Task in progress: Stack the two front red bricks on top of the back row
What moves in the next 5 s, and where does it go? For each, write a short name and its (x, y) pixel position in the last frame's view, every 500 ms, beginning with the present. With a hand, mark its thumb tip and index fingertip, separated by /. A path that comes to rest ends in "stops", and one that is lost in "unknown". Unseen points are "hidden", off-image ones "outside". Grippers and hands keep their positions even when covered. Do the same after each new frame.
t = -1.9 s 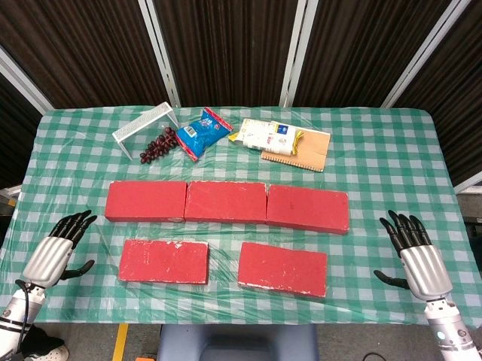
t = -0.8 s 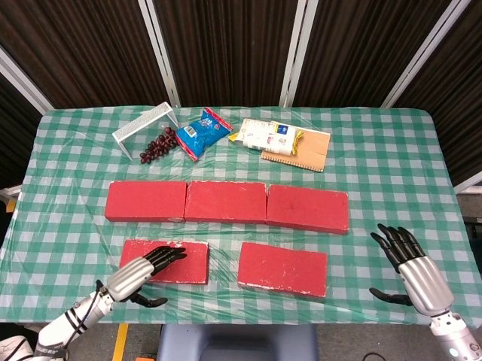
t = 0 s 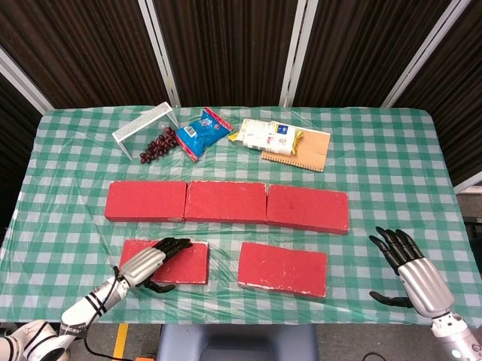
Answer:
red brick: (163, 262) (162, 262) (158, 260) (159, 243) (175, 216) (181, 196) stops
left robot hand: (175, 286)/(193, 244) (171, 284)/(188, 243) (167, 281)/(184, 239) (169, 265)/(186, 227) (182, 237)/(202, 202) (189, 216)/(207, 182) (193, 215)/(209, 180) (193, 215)/(209, 181) (194, 216)/(210, 182) (193, 217)/(210, 179) (193, 217)/(209, 178)
right robot hand: (370, 293)/(369, 236) (370, 293)/(368, 236) (369, 292)/(368, 236) (369, 289)/(369, 234) (373, 282)/(376, 228) (375, 276)/(379, 222) stops

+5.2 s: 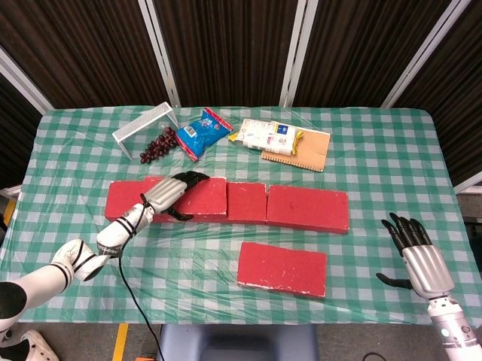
red brick: (282, 269) (282, 269) (282, 269) (282, 269) (282, 269) (282, 269) (282, 269) (280, 264) (278, 231) (279, 198) (280, 191)
left robot hand: (193, 217)/(209, 178) (191, 217)/(209, 180) (191, 218)/(209, 179) (180, 225)/(197, 184) (129, 244)/(139, 203) (114, 256)/(122, 214) (114, 255)/(121, 213) (114, 256)/(121, 213) (114, 255)/(121, 213) (112, 253)/(119, 212) (109, 251)/(116, 210)
right robot hand: (377, 274)/(382, 220) (376, 274)/(381, 220) (373, 275)/(378, 220) (362, 283)/(363, 228) (321, 297)/(317, 241) (287, 294)/(280, 242) (284, 292)/(278, 242) (282, 287)/(275, 239) (283, 256)/(274, 207) (285, 222)/(274, 174) (284, 213)/(274, 168)

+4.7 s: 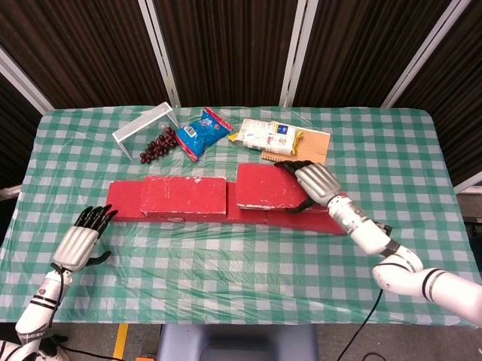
red brick: (280, 187) (280, 194) (277, 197) (274, 199) stops
right robot hand: (286, 210)/(274, 164) (283, 215)/(274, 171) (280, 217)/(270, 174) (278, 219)/(267, 177) (276, 220)/(266, 176) (276, 220)/(266, 174) (276, 220)/(266, 175) (277, 217)/(269, 171) (311, 221)/(305, 178) (330, 230)/(326, 194) (321, 234)/(318, 201)

